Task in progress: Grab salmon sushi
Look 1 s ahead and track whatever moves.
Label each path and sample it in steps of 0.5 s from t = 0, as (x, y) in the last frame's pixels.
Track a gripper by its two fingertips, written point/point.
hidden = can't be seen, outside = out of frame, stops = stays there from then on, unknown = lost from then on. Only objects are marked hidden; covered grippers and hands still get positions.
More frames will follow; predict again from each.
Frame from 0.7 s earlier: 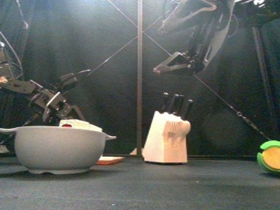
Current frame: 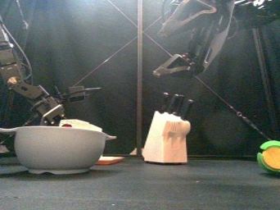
robot's left gripper: (82, 148)/(85, 146) (81, 153)/(83, 152) (82, 152)/(84, 151)

